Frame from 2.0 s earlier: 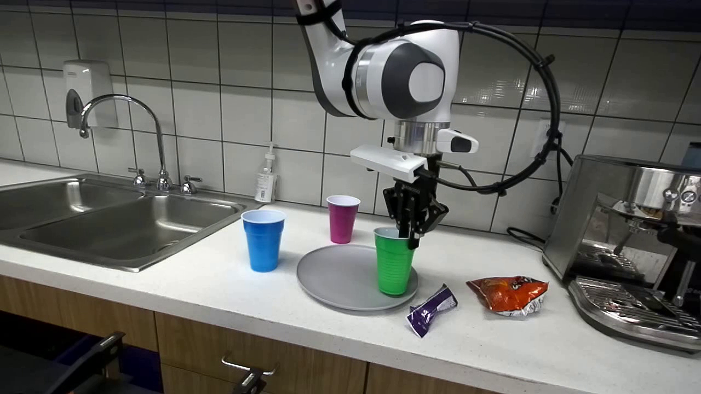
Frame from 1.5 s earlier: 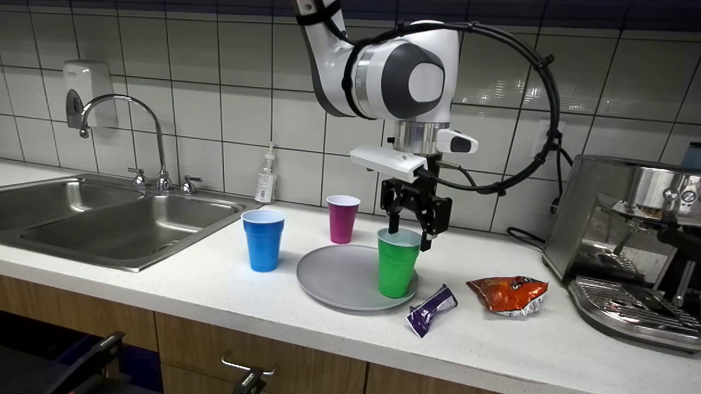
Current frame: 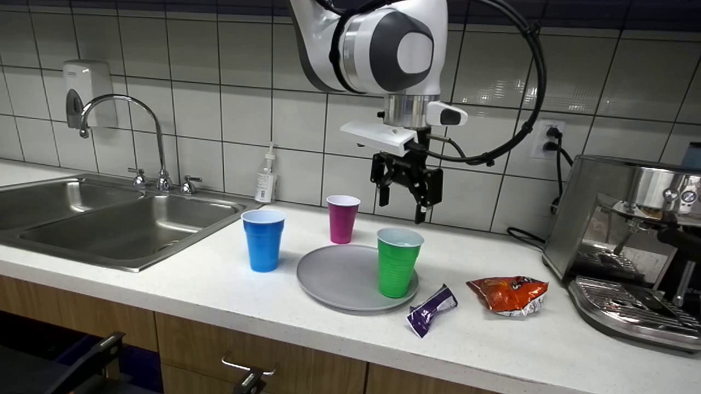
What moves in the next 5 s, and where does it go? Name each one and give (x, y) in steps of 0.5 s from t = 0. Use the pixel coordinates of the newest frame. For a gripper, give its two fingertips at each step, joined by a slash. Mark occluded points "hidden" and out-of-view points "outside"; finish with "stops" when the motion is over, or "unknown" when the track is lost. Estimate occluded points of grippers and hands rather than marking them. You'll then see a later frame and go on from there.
gripper: (420, 222)/(385, 208) (397, 214)/(363, 201) (370, 206)/(338, 194) (352, 196)/(322, 184) (343, 190)/(313, 179) (338, 191)/(310, 181) (337, 191)/(310, 182) (337, 196)/(311, 187) (338, 200)/(313, 191) stops

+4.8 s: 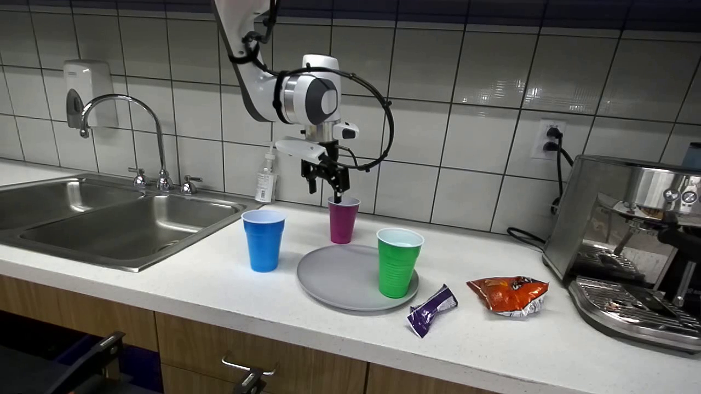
gripper: (337, 203)/(313, 194) (337, 205)/(317, 198) (330, 206)/(324, 204) (332, 203)/(331, 203) (332, 201)/(331, 200) (332, 194)/(331, 193) (333, 188)/(331, 188) (335, 189)/(333, 188) (340, 196)/(338, 196) (342, 203)/(340, 202) (343, 206)/(342, 206)

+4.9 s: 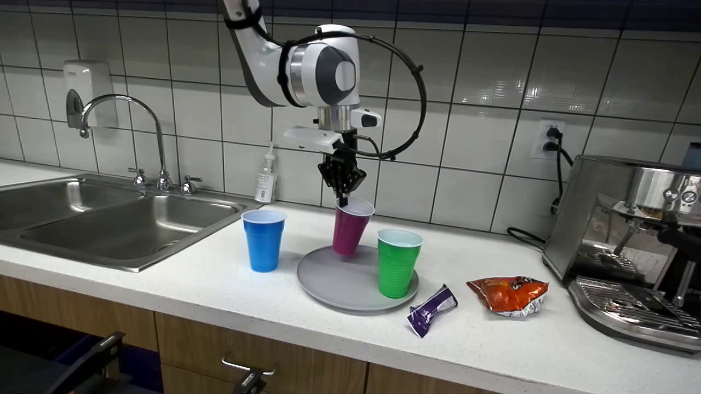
gripper: (343, 206)/(342, 206) (344, 209)/(342, 208) (343, 212)/(342, 211) (344, 215)/(342, 214) (348, 217)/(338, 213) (357, 214)/(331, 206) (358, 205)/(330, 197) (352, 197)/(323, 188) (338, 190)/(307, 181) (321, 183)/(287, 174) (306, 177)/(268, 169)

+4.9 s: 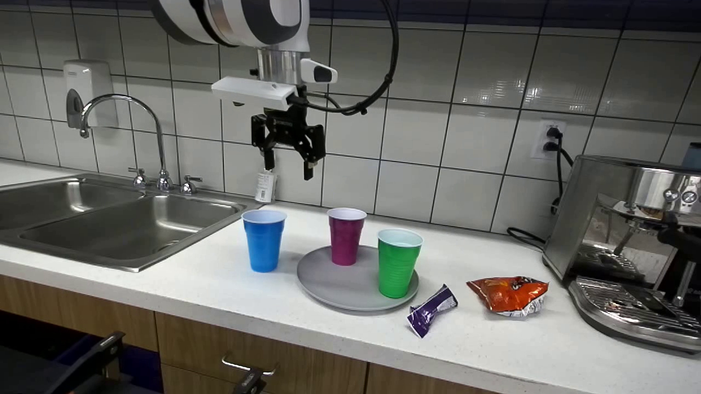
gripper: (308, 178)/(271, 170) (288, 179)/(249, 171) (274, 185)/(233, 179) (266, 192)/(223, 186) (260, 200)/(217, 195) (258, 203)/(216, 198) (258, 207)/(217, 201) (259, 211)/(218, 206) (261, 214)/(220, 208) (261, 217)/(222, 212) (262, 222)/(223, 217)

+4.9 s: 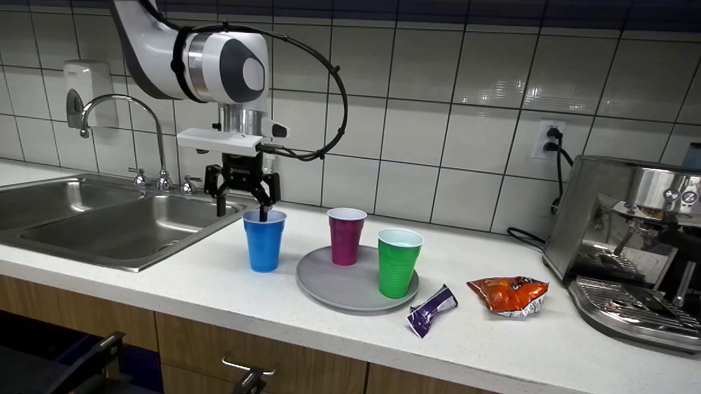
blue plastic cup: (264, 239) (264, 239) (264, 239) (265, 238) (266, 234) (267, 226) (277, 222) (293, 222) (305, 224) (316, 231) (325, 234)
gripper: (262, 221)/(223, 216) (264, 224)/(225, 219) (255, 228)/(237, 225) (248, 227)/(247, 226) (249, 224)/(247, 224) (251, 213)/(249, 213) (259, 209)/(257, 208) (275, 210)/(273, 210) (286, 214)/(285, 214) (295, 221)/(293, 222) (306, 224)/(304, 224)

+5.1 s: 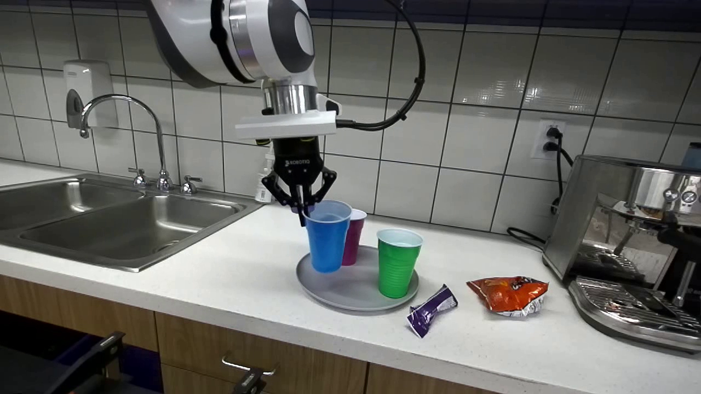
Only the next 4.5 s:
blue plastic cup: (328, 234) (329, 240) (331, 246) (334, 251) (334, 256) stops
gripper: (306, 225)/(304, 225) (307, 232)/(305, 232) (310, 236)/(308, 236) (314, 240)/(312, 240) (318, 242)/(313, 243) (332, 239)/(301, 241) (342, 225)/(297, 230) (345, 208)/(299, 210) (342, 190)/(293, 189) (340, 186)/(290, 185)

